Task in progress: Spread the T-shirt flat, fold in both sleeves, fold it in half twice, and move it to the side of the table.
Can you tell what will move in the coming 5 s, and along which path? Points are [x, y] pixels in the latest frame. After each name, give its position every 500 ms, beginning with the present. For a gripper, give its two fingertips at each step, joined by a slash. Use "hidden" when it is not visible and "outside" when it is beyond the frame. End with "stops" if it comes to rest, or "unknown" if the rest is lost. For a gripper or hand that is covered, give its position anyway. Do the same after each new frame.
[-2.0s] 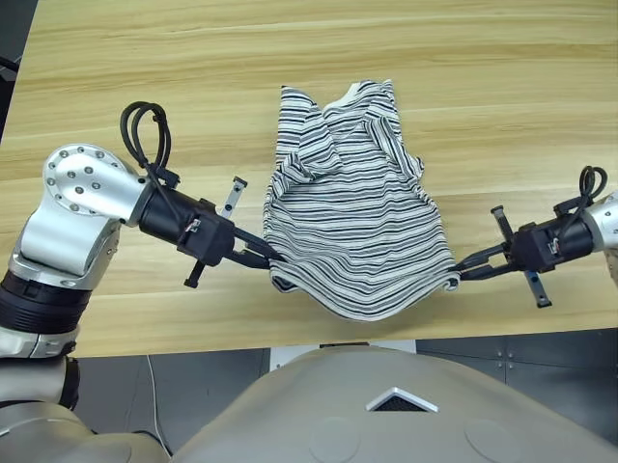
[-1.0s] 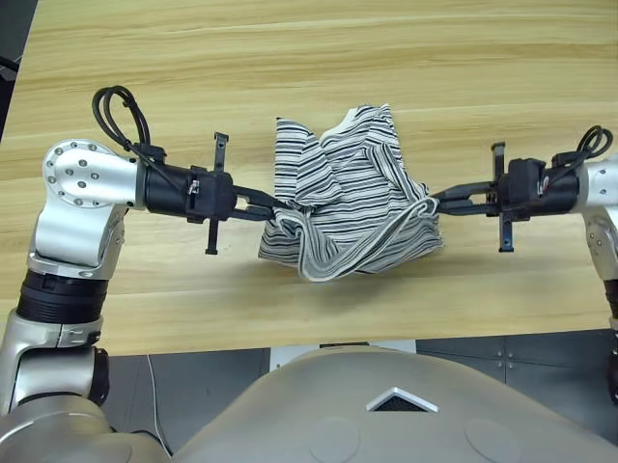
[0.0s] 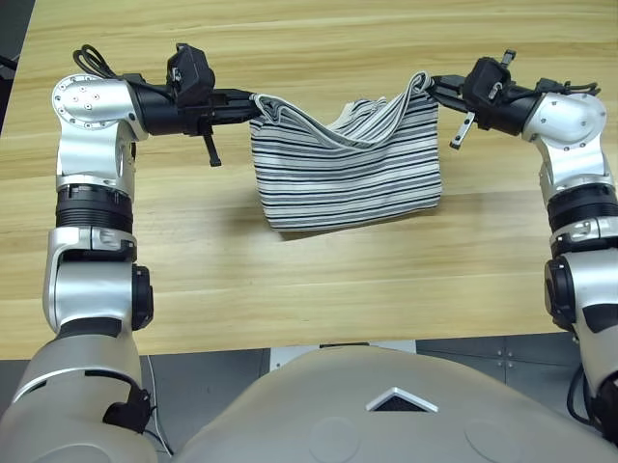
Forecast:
black and white striped T-shirt: [346, 162] [340, 160] [334, 158] [333, 157] [333, 156] [329, 170] [325, 186] [323, 203] [322, 214] [322, 216] [326, 212]
left gripper: [267, 100]/[267, 110] [258, 102]/[261, 113] [247, 104]/[254, 117] [224, 36]/[260, 58] [276, 68]/[289, 116] [304, 108]/[298, 139] [317, 100]/[306, 127] [323, 56]/[318, 93] [306, 78]/[303, 120] [287, 146]/[277, 179] [311, 118]/[302, 151]
right gripper: [423, 79]/[420, 86] [418, 86]/[409, 101] [414, 94]/[398, 118] [413, 69]/[384, 107] [403, 84]/[375, 131] [388, 117]/[371, 169] [375, 133]/[362, 188] [363, 134]/[348, 192] [358, 139]/[343, 197] [376, 166]/[367, 218] [360, 197]/[358, 248]

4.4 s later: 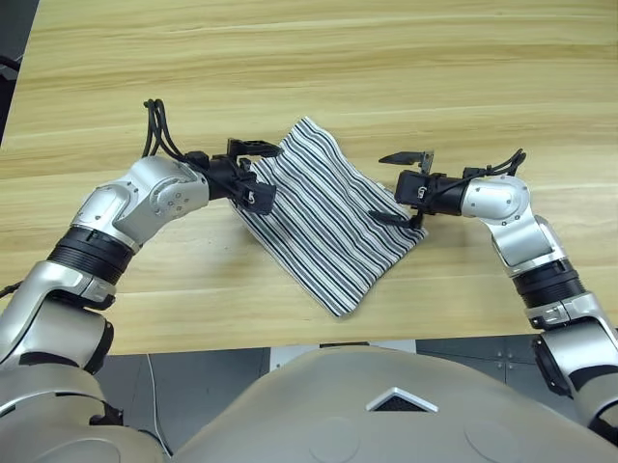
left gripper: [283, 150]/[273, 183] [310, 117]/[301, 150] [307, 106]/[302, 141] [271, 46]/[276, 96] [277, 130]/[278, 173] [283, 214]/[279, 249] [291, 245]/[284, 277] [299, 240]/[293, 272] [303, 240]/[295, 271] [305, 240]/[298, 271] [304, 245]/[297, 269]
right gripper: [379, 160]/[368, 213] [359, 202]/[358, 252] [376, 168]/[366, 224] [418, 153]/[408, 213] [402, 184]/[400, 236] [387, 216]/[393, 260] [375, 224]/[386, 263] [367, 215]/[379, 253] [378, 212]/[388, 251] [375, 213]/[386, 249] [372, 222]/[381, 247]

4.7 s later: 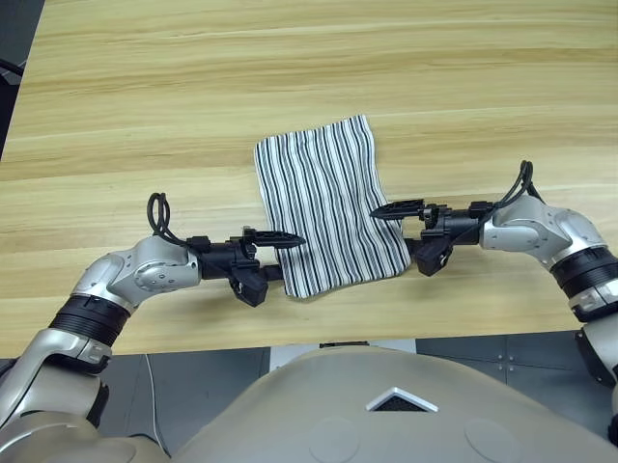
black and white striped T-shirt: [327, 208] [327, 207] [327, 206] [331, 220] [339, 232] [336, 214] [333, 199] [332, 186] [333, 169] [333, 156] [332, 150]
left gripper: [306, 240]/[298, 271] [302, 249]/[297, 267] [298, 258]/[295, 263] [295, 263]/[291, 269] [296, 263]/[290, 269] [288, 233]/[284, 240] [289, 203]/[285, 211] [293, 179]/[288, 189] [290, 148]/[288, 161] [284, 127]/[282, 140] [272, 122]/[267, 129]
right gripper: [370, 214]/[381, 248] [373, 227]/[381, 246] [377, 240]/[380, 245] [387, 250]/[392, 256] [395, 257]/[401, 265] [382, 215]/[386, 223] [373, 191]/[377, 199] [369, 169]/[370, 186] [373, 133]/[364, 173] [385, 111]/[363, 153] [409, 107]/[369, 124]

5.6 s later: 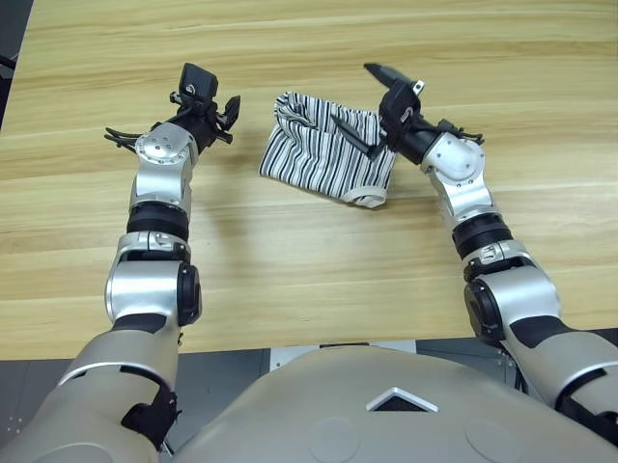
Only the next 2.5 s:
black and white striped T-shirt: [332, 150] [333, 150] [450, 121] [547, 136] stops
left gripper: [210, 85]/[239, 95] [241, 85]/[272, 100] [255, 100]/[286, 116] [184, 67]/[214, 65] [168, 14]/[206, 14] [223, 42]/[256, 47]
right gripper: [364, 65]/[331, 115] [359, 112]/[328, 145] [487, 71]/[450, 116] [609, 116]/[548, 123] [490, 57]/[428, 74] [454, 81]/[408, 96]

